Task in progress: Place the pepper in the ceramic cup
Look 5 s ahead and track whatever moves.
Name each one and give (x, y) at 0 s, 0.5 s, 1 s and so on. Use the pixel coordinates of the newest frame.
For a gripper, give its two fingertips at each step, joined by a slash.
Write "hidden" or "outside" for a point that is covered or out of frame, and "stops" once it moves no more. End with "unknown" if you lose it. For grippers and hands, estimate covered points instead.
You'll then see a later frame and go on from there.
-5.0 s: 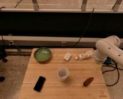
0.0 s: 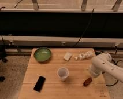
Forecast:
robot's right gripper: (94, 84)/(85, 72) (94, 85)/(84, 73) (93, 86)/(84, 74) (93, 86)/(84, 74) (93, 86)/(83, 75) (93, 87)/(83, 75) (93, 87)/(83, 75) (94, 87)/(84, 75) (93, 87)/(84, 76) (90, 84)/(86, 80) (89, 81)/(88, 81)

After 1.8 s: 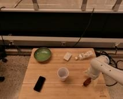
dark red pepper: (88, 82) (88, 82) (88, 82) (88, 82) (88, 82) (88, 82) (88, 81) (87, 81) (85, 80) (83, 79) (81, 77)
robot's right gripper: (93, 86)/(83, 74) (93, 86)/(83, 75) (93, 87)/(83, 75) (94, 87)/(84, 75) (93, 87)/(83, 76) (91, 85)/(85, 78) (89, 82)/(88, 81) (88, 80)/(87, 79) (87, 78)/(86, 78) (86, 76)/(85, 76) (84, 75)/(83, 74)

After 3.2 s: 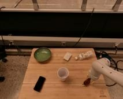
dark red pepper: (88, 81) (86, 80) (84, 79) (82, 78) (80, 77) (78, 76) (76, 75) (74, 74) (72, 73) (70, 72) (68, 71)
robot's right gripper: (89, 81)/(88, 81) (88, 79)/(87, 79) (86, 77)/(86, 77) (86, 76)/(85, 75) (82, 74)/(81, 73) (78, 71)/(78, 71) (76, 70)/(75, 69) (73, 69)/(72, 68) (71, 69)/(70, 68) (69, 69)/(69, 69) (68, 69)/(67, 69)

